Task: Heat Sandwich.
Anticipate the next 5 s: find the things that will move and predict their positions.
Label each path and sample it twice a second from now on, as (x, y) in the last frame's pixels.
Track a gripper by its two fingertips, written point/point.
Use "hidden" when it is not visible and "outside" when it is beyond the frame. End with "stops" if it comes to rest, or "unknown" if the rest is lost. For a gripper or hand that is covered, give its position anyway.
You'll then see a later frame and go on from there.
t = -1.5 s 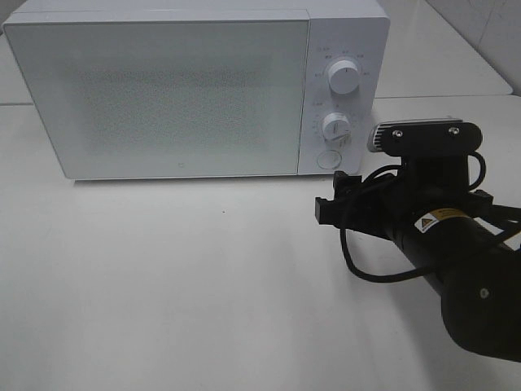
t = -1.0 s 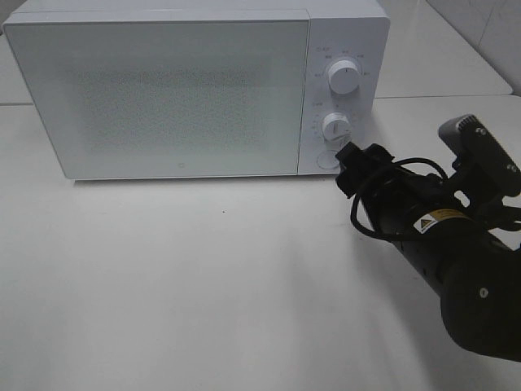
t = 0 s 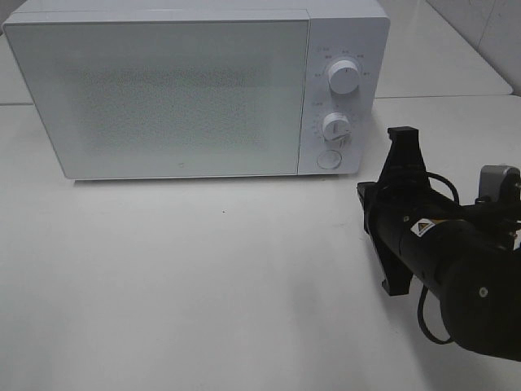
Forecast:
white microwave door: (168, 99) (168, 99) (168, 99) (168, 99) (168, 99) (168, 99) (168, 99) (168, 99) (162, 113) (132, 149) (98, 174)
black robot gripper: (363, 187)/(365, 195) (351, 177)/(352, 185) (340, 168)/(340, 175) (328, 158)/(328, 165) stops

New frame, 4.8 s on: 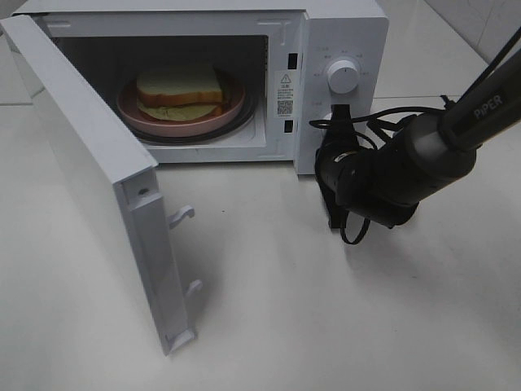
white microwave door: (99, 173) (95, 176) (91, 180) (86, 184) stops
black robot gripper: (327, 155)/(327, 161) (326, 158)/(328, 164) (325, 161)/(328, 167) (324, 164)/(328, 170) (310, 201)/(313, 207) (318, 213)/(323, 221) (336, 215)/(346, 223) (357, 218)/(368, 224) (387, 211)/(392, 215) (384, 227)/(388, 232) (351, 219)/(355, 224)

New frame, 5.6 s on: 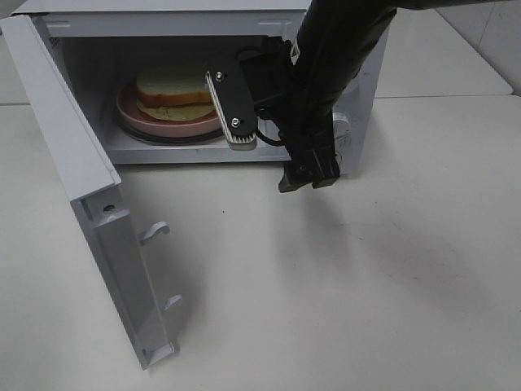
pink plate with sandwich: (181, 101) (181, 101) (181, 101) (181, 101) (181, 101) (181, 101) (182, 102) (188, 105) (193, 111) (194, 119) (194, 126)
black robot gripper: (278, 187)/(283, 191) (249, 166)/(253, 174) (219, 145)/(223, 156) (210, 133)/(213, 150) (204, 124)/(207, 145) (200, 121)/(203, 139) (201, 124)/(204, 133) (206, 127)/(208, 135) (213, 134)/(214, 142) (218, 141)/(219, 150) (226, 147)/(226, 155)

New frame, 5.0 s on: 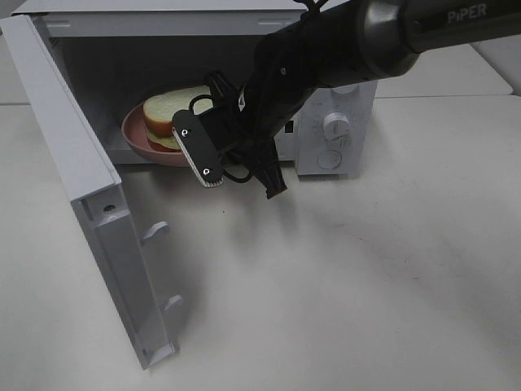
pink plate with sandwich: (195, 127) (196, 121) (218, 130) (248, 143) (278, 155) (320, 175) (369, 189) (422, 169) (471, 152) (514, 141) (519, 147)
black robot gripper: (225, 148)/(225, 156) (237, 144)/(237, 153) (263, 158)/(263, 167) (293, 177)/(295, 187) (322, 198)/(326, 210) (362, 225)/(371, 241) (414, 246)/(425, 263) (460, 230)/(470, 251) (498, 212)/(502, 233) outside outside

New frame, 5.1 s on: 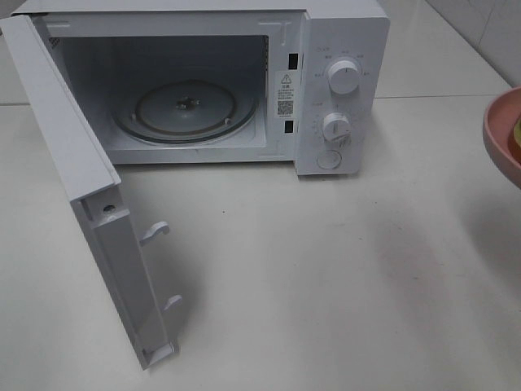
pink plate with sandwich: (519, 149) hidden hidden hidden hidden hidden hidden (519, 254) stops
black robot gripper: outside outside outside outside (513, 247)/(516, 261) (504, 253)/(505, 266) (496, 260)/(494, 272) (487, 266)/(483, 278) (484, 264)/(474, 277) (482, 261)/(465, 277) (482, 260)/(466, 279)

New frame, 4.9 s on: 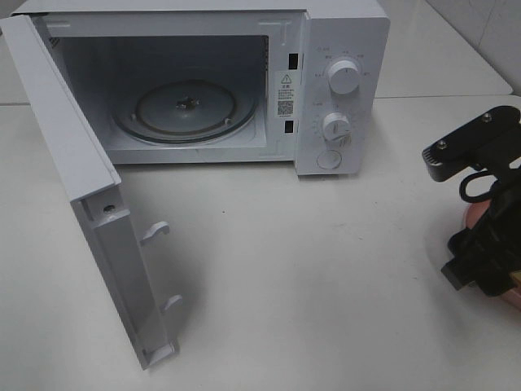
black robot gripper: (480, 259)/(458, 277) (490, 264)/(497, 286) outside outside outside outside outside outside outside outside outside

